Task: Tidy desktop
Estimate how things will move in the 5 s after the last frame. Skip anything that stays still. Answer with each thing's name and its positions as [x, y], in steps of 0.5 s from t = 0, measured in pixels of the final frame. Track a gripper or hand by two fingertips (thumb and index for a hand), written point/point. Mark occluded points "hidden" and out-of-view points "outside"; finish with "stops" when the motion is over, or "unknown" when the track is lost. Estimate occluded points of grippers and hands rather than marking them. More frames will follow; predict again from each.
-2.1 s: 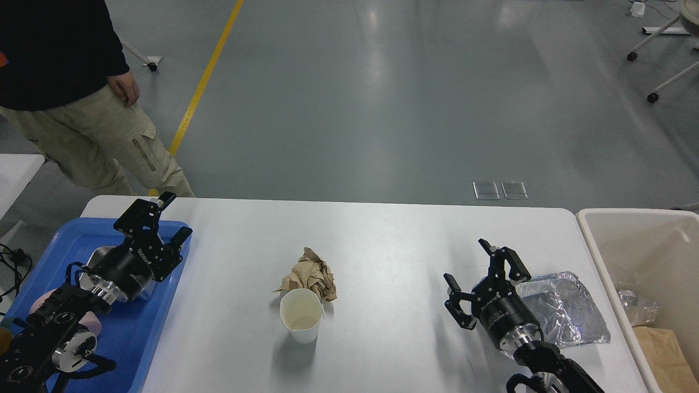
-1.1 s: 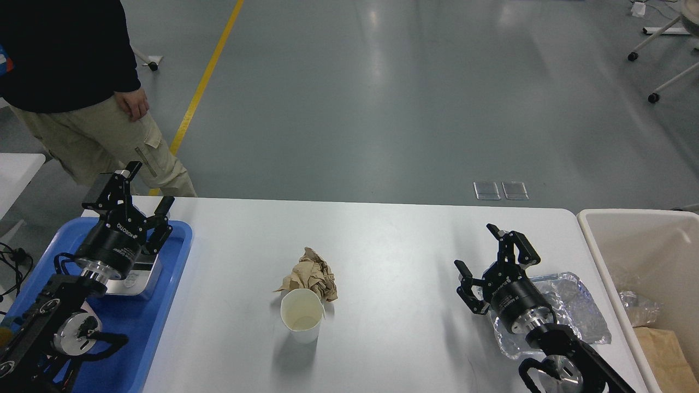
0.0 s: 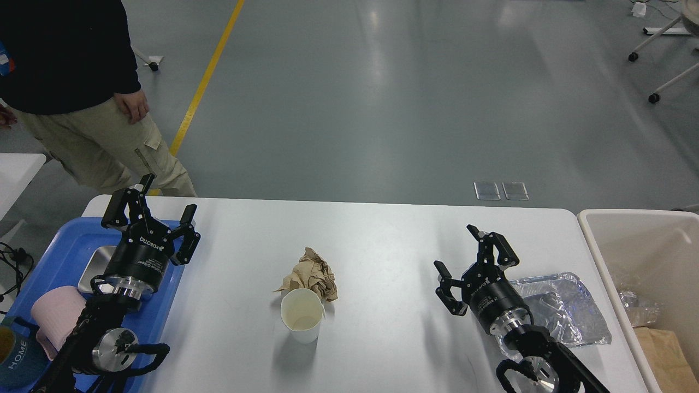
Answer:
hand on the left: [15, 119]/[10, 128] [20, 121]/[14, 131] [22, 121]/[16, 130] [23, 121]/[16, 130] [23, 121]/[16, 130] [24, 121]/[17, 130] [24, 121]/[17, 130] [24, 121]/[17, 129] [22, 109]/[17, 117] [20, 96]/[17, 104] outside
hand on the right: [122, 111]/[132, 122] [123, 110]/[133, 121] [126, 108]/[135, 119] [126, 108]/[135, 119] [126, 108]/[135, 119] [126, 108]/[135, 119] [126, 108]/[135, 119] [126, 108]/[136, 120] [127, 117]/[136, 128] [88, 123]/[96, 132] [24, 112]/[31, 119]
robot's left gripper: [154, 174]/[192, 202] [171, 180]/[210, 206] [175, 182]/[214, 208] [181, 181]/[219, 207] [180, 180]/[218, 207] [183, 172]/[221, 199] [193, 168]/[230, 196] [193, 170]/[230, 197] [195, 173]/[232, 201] [197, 177]/[234, 204] [188, 192]/[226, 219]
robot's right gripper: [467, 222]/[438, 255] [455, 218]/[423, 250] [465, 216]/[432, 246] [531, 193]/[502, 229] [578, 203]/[568, 245] [621, 246]/[647, 279] [681, 288]/outside outside [695, 289]/outside [627, 321]/[667, 354] [577, 302]/[613, 318]

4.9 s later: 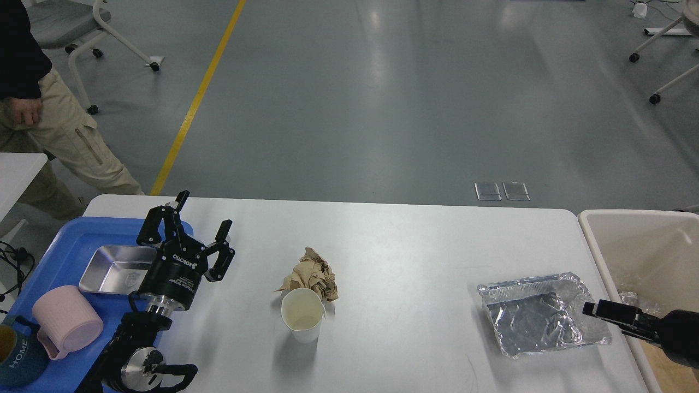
aluminium foil tray: [544, 314] [544, 314] [544, 314] [544, 314] [544, 314] [544, 314] [539, 313] [535, 320] [532, 320] [527, 309] [520, 274]
hand on the right: [14, 117]/[21, 124] [61, 98]/[71, 104] [89, 94]/[99, 102] [89, 92]/[99, 99] [88, 91]/[99, 99] [87, 93]/[97, 100] [87, 93]/[97, 100] [87, 92]/[97, 99] [86, 92]/[96, 99] [85, 92]/[95, 100] [81, 88]/[88, 95]
robot's left gripper: [191, 190]/[228, 217] [172, 198]/[213, 224] [166, 201]/[209, 226] [163, 204]/[206, 228] [164, 205]/[207, 229] [157, 208]/[201, 231] [156, 209]/[200, 232] [154, 209]/[199, 232] [155, 208]/[200, 231] [161, 210]/[205, 233] [163, 208]/[207, 231]
robot's right gripper: [582, 305]/[619, 324] [566, 297]/[599, 310] [569, 303]/[601, 315] [561, 298]/[591, 310] [579, 295]/[611, 308] [557, 308]/[588, 319] [562, 327]/[564, 327] [563, 336]/[563, 336] [559, 333]/[559, 333] [556, 324]/[556, 324] [540, 281]/[540, 281]

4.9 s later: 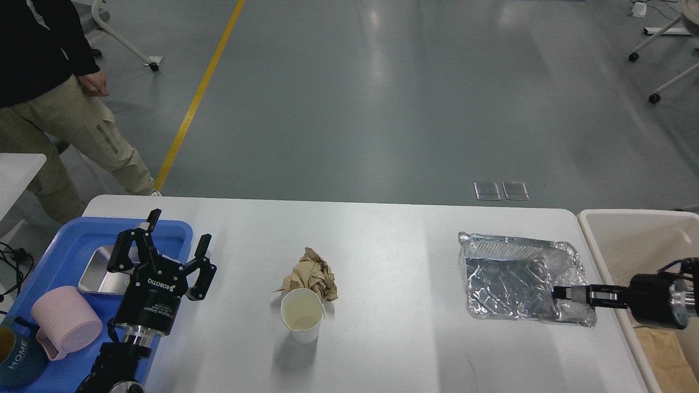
aluminium foil tray: [525, 278] [472, 239] [408, 251] [374, 247] [365, 246] [360, 247] [360, 249] [359, 251] [359, 255] [359, 257] [354, 258]
hand on the right: [84, 90]/[92, 96] [52, 72]/[59, 86] [53, 87]/[62, 98] [37, 33]/[24, 54] [11, 18]/[6, 41] [2, 13]/[0, 36] stops
robot's left gripper: [163, 208]/[207, 231] [161, 207]/[205, 231] [158, 208]/[201, 232] [155, 208]/[199, 232] [142, 198]/[180, 228] [90, 169]/[107, 210] [64, 165]/[55, 203] [73, 205]/[41, 229] [86, 242]/[49, 261] [104, 229]/[69, 242] [196, 235]/[164, 240]
robot's right gripper: [545, 286]/[545, 286] [487, 246]/[487, 246] [433, 254]/[433, 254] [401, 244]/[401, 244] [394, 245]/[394, 245] [392, 246]/[392, 246] [392, 248]/[392, 248] [391, 253]/[391, 253] [391, 257]/[391, 257] [391, 259]/[391, 259] [384, 258]/[384, 258]

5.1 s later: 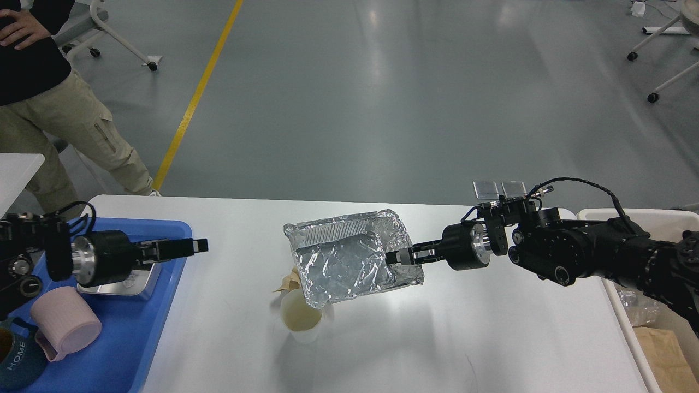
white paper cup: [303, 314] [303, 314] [303, 315] [305, 317] [301, 340] [273, 344] [244, 300] [233, 258] [229, 197] [290, 207] [327, 230]
robot's left gripper: [208, 242]/[176, 245] [276, 270]/[247, 256] [299, 297]/[272, 276] [316, 312]/[302, 296] [298, 319]/[298, 318] [266, 323]/[266, 322] [228, 286]/[228, 285] [208, 248]/[208, 247] [196, 179]/[195, 178] [261, 194]/[260, 193] [311, 212]/[308, 209]

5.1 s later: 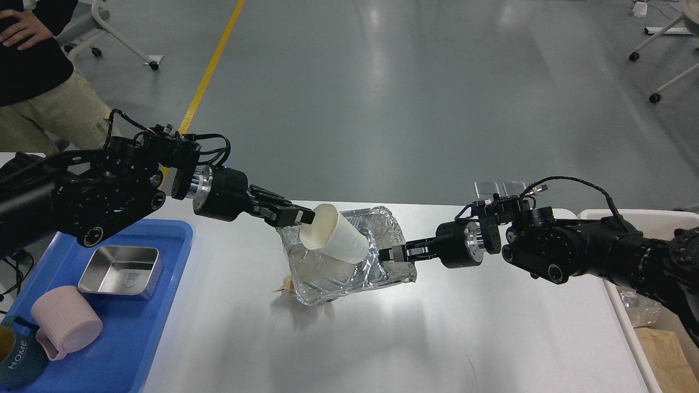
aluminium foil tray: [346, 255] [346, 254] [347, 255] [347, 257] [343, 260] [337, 265] [334, 267] [331, 267] [328, 267] [328, 267] [322, 269]
white paper cup: [333, 235] [358, 265] [360, 266] [359, 269] [355, 272] [350, 277] [346, 279] [343, 281] [342, 280] [341, 280] [336, 281]
robot's left gripper: [318, 216]/[311, 211] [331, 197]/[306, 187] [281, 161]/[260, 167] [197, 154]/[187, 177] [151, 188]/[143, 211] [151, 217]/[136, 237] [129, 276]/[98, 280] [93, 292]/[57, 288] [89, 293]/[52, 289] [123, 300]/[89, 297] [194, 279]/[165, 276]
robot's right gripper: [377, 255]/[377, 255] [378, 255]/[378, 255] [380, 256]/[380, 256] [378, 257]/[378, 257] [379, 260]/[379, 260] [371, 263]/[371, 263] [365, 265]/[365, 265] [363, 265]/[363, 265] [361, 264]/[361, 264] [360, 264]/[360, 264] [355, 268]/[355, 268]

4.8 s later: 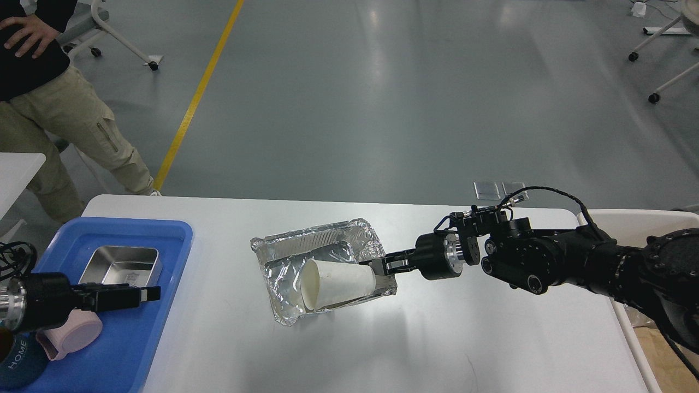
aluminium foil tray: [323, 271] [320, 268] [326, 263] [328, 260] [330, 260] [331, 258] [334, 256] [336, 256] [337, 261] [338, 266] [335, 269]
white paper cup: [337, 283] [334, 280] [339, 275] [341, 273] [342, 272] [344, 270] [346, 268] [348, 268] [349, 273] [350, 278] [348, 282]
crumpled brown paper: hidden hidden hidden hidden hidden hidden [305, 289] [289, 304] [224, 301] [195, 230] [203, 157]
robot's left gripper: [163, 288]/[133, 285] [226, 282]/[198, 276] [283, 284]/[255, 279] [306, 282]/[279, 277] [309, 268]/[282, 267] [314, 282]/[297, 279] [309, 286]/[309, 286] [290, 312]/[289, 312] [221, 310]/[220, 309] [180, 241]/[179, 240] [213, 160]/[212, 160]
robot's right gripper: [356, 268]/[356, 268] [354, 265]/[354, 265] [356, 263]/[356, 263] [360, 259]/[360, 259] [361, 259]/[361, 259] [363, 257]/[363, 257] [364, 255]/[364, 255] [366, 254]/[366, 254] [367, 260]/[367, 260] [369, 264]/[369, 264] [366, 267]/[366, 267]

